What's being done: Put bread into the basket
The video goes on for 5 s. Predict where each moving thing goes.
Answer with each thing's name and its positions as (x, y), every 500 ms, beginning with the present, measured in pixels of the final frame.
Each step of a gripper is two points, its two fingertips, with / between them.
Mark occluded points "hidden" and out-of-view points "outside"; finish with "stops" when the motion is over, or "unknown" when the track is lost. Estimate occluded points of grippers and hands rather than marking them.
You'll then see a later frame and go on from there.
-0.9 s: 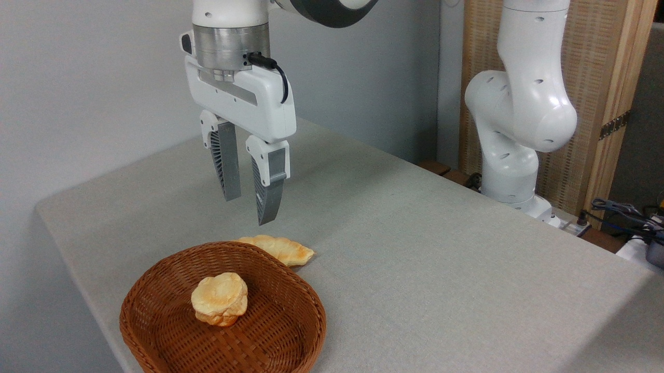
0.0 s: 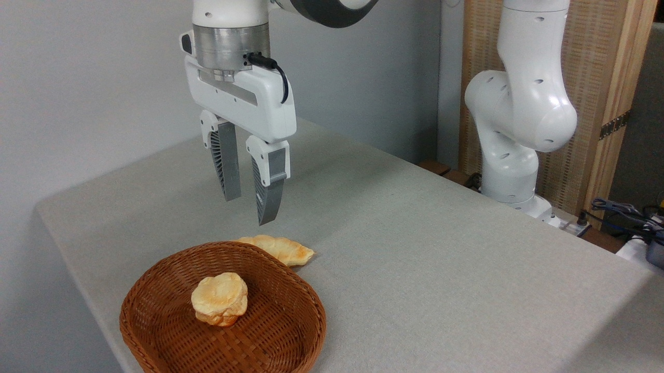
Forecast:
long croissant-shaped bread: (273, 252) (273, 252) (273, 252) (273, 252) (273, 252) (273, 252) (272, 252) (272, 252) (271, 252) (263, 230) (256, 209)
robot gripper: (267, 222)/(232, 199) (282, 222)/(249, 200) (301, 229)/(276, 206) (303, 248)/(283, 222) (298, 260)/(279, 235) (296, 264)/(278, 239) (294, 264)/(278, 242) (292, 264)/(278, 246) (290, 264)/(278, 250) (284, 237)/(274, 226) (278, 211)/(270, 201)

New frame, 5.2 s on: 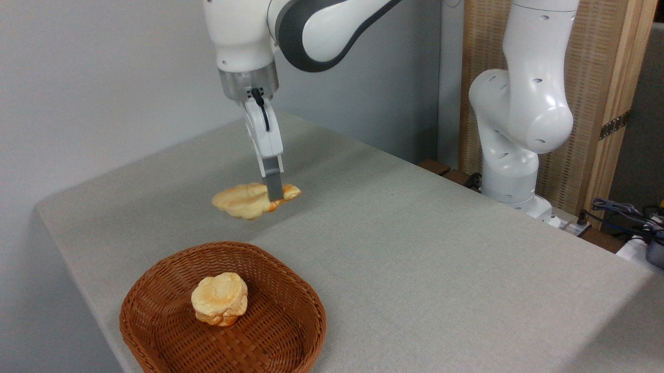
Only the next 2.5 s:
long croissant-shaped bread: (253, 200) (217, 230) (195, 258) (195, 266) (200, 272) (202, 270)
robot gripper: (276, 200)/(269, 192) (248, 230)/(237, 218) (232, 259)/(218, 244) (233, 265)/(216, 244) (237, 263)/(215, 234) (265, 230)/(236, 203)

